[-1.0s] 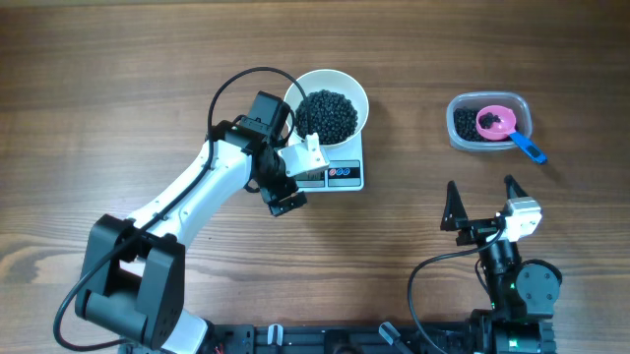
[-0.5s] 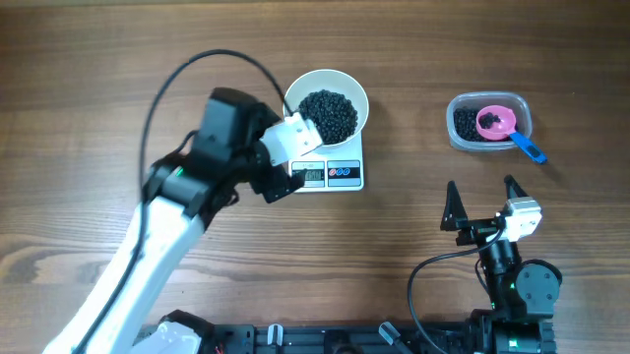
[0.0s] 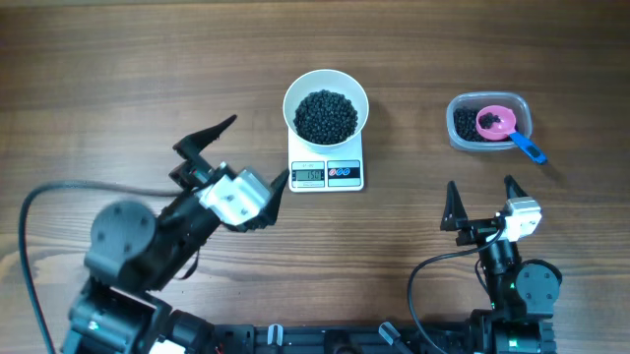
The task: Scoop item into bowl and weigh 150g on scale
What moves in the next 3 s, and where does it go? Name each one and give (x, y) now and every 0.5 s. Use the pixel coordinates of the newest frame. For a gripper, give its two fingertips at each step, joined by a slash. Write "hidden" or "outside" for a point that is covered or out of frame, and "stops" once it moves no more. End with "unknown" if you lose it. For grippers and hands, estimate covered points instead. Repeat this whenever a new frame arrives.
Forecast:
robot's left gripper: (236, 115)/(286, 168) (189, 168)/(253, 197) (165, 172)/(222, 179) (156, 190)/(208, 185) stops

